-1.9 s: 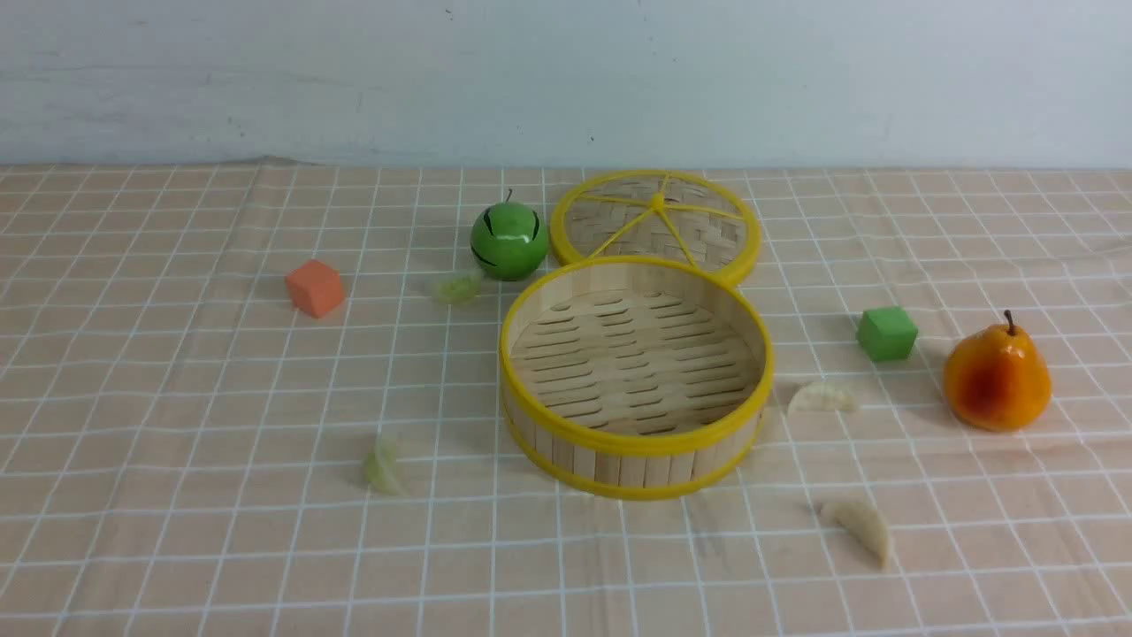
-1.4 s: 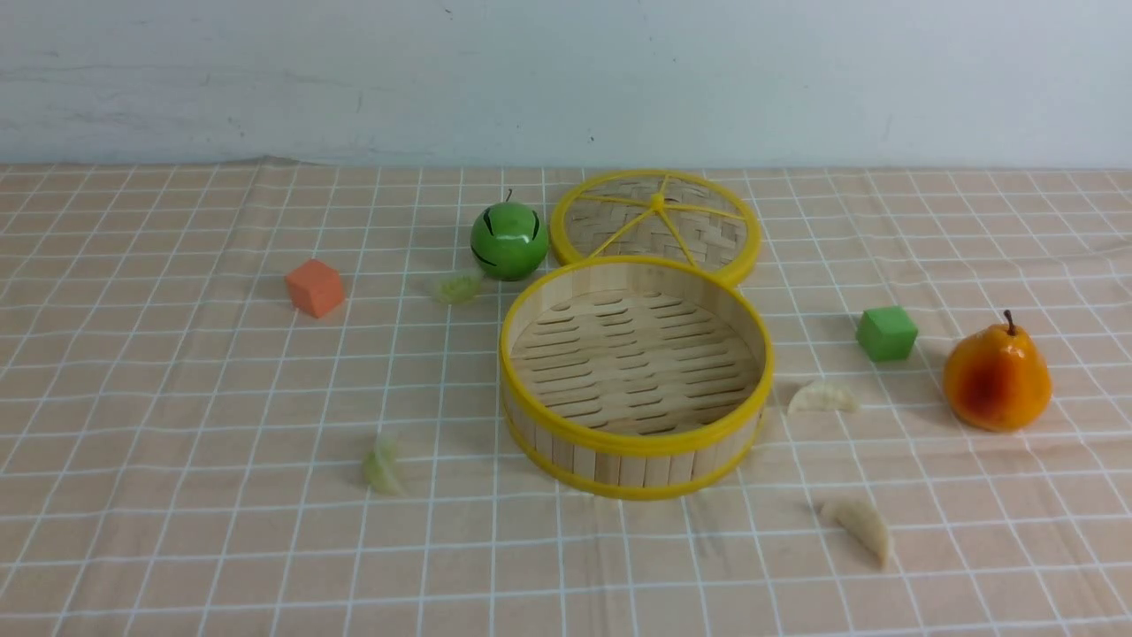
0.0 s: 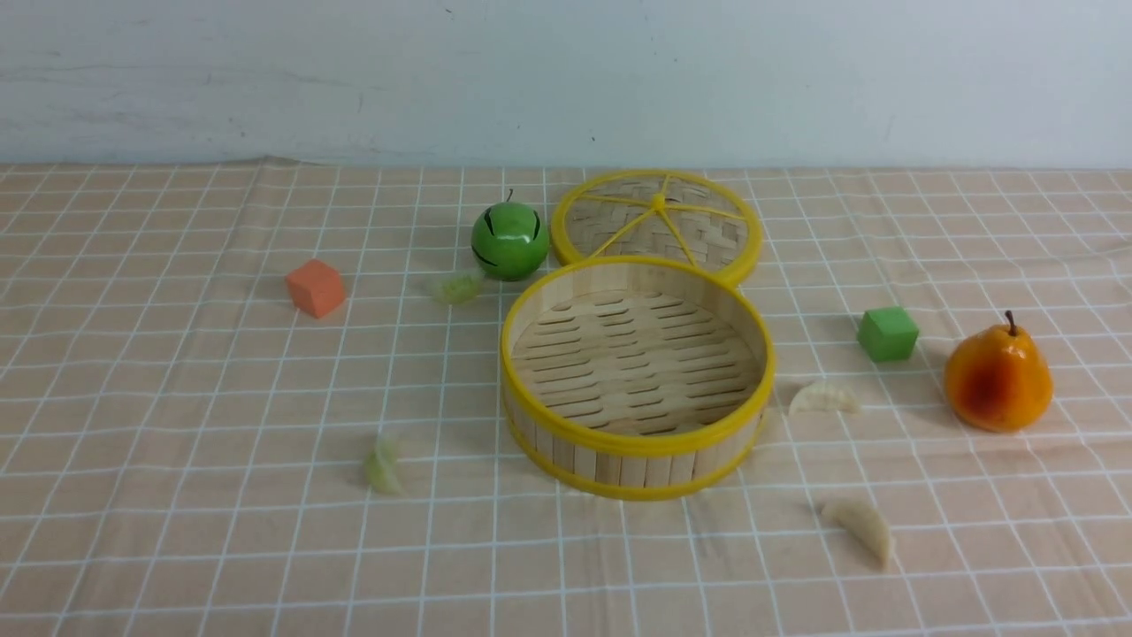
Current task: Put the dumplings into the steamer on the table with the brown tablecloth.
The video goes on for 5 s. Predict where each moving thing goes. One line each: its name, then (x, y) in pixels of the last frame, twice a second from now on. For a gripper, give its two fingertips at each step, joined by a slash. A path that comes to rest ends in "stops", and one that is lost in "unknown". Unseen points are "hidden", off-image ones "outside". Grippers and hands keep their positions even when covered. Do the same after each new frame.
green dumpling: (456, 288) (456, 288) (456, 288) (456, 288) (456, 288) (455, 285) (449, 268) (502, 261) (562, 347) (574, 353) (577, 354)
robot's left gripper: outside outside (123, 366)/(123, 366) (365, 269)/(365, 269) (437, 250)/(491, 260) (463, 256)/(518, 271) (420, 303)/(444, 309) (549, 253)/(578, 253) (578, 340)/(609, 342) (520, 227)/(579, 232) (363, 362)/(422, 374)
robot's right gripper: outside outside outside (962, 599)/(963, 599) (929, 597)/(930, 597) (909, 560)/(911, 560) (907, 557)/(909, 556) (905, 557)/(910, 555) (894, 572)/(900, 570) (893, 576)/(901, 573) (888, 579)/(896, 577)

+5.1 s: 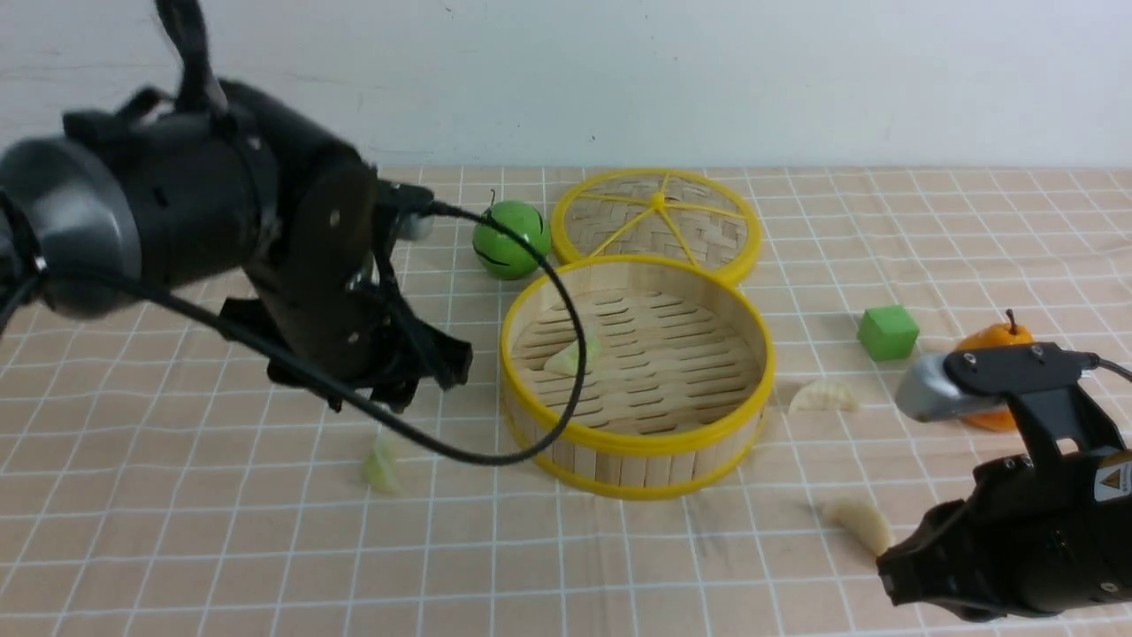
green dumpling: (380, 465) (380, 465) (379, 469) hidden (600, 398) stops
white dumpling: (860, 527) (860, 527) (860, 527) (860, 527) (860, 527) (860, 527) (818, 453) (750, 328) (659, 309) (649, 334) (649, 334)
robot's left gripper: (355, 386)/(412, 395) (369, 467)/(414, 468) (449, 360)/(479, 361) (606, 392)/(629, 406) (582, 343)/(642, 368) (307, 170)/(307, 170) (55, 455)/(55, 455) outside outside stops
robot's right gripper: (885, 578)/(893, 576) (871, 562)/(879, 561) (870, 560)/(879, 559) (872, 555)/(883, 553) (877, 553)/(888, 550) (884, 557)/(899, 552) (829, 528)/(876, 493) (810, 391)/(834, 378) (644, 331)/(665, 320) (684, 239)/(741, 198) (825, 388)/(885, 368)

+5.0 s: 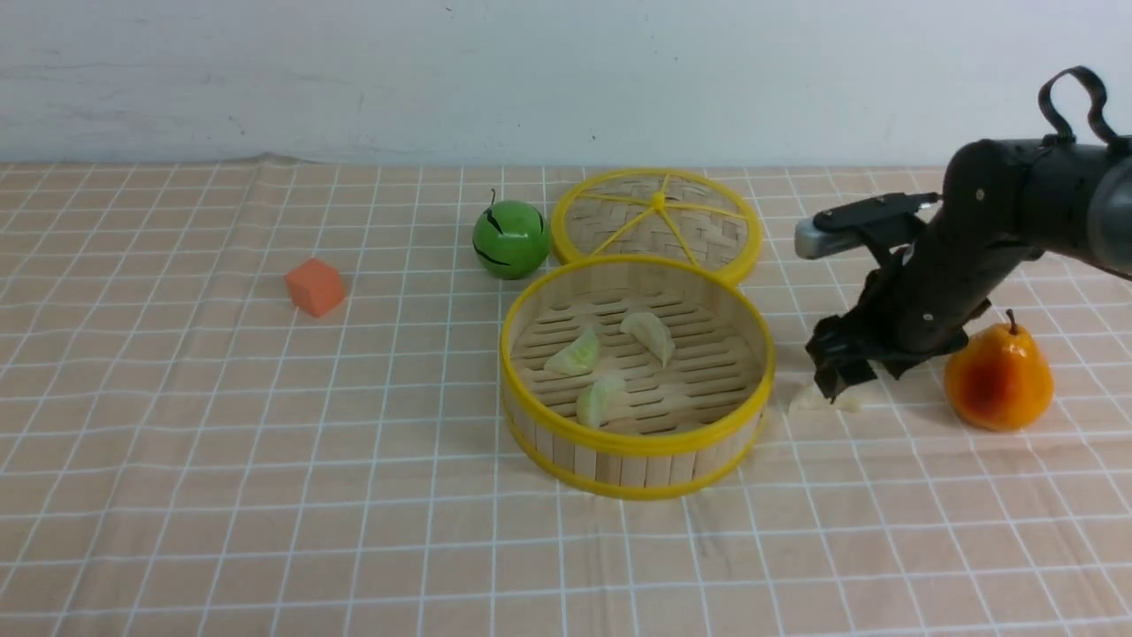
white dumpling: (826, 398) (819, 405) hidden hidden (683, 381) stops
robot's right gripper: (825, 388)/(885, 368) (798, 425)/(837, 406) (851, 346)/(867, 336) (668, 399)/(681, 387) (667, 397)/(707, 371) (785, 64)/(845, 32) outside outside outside outside outside

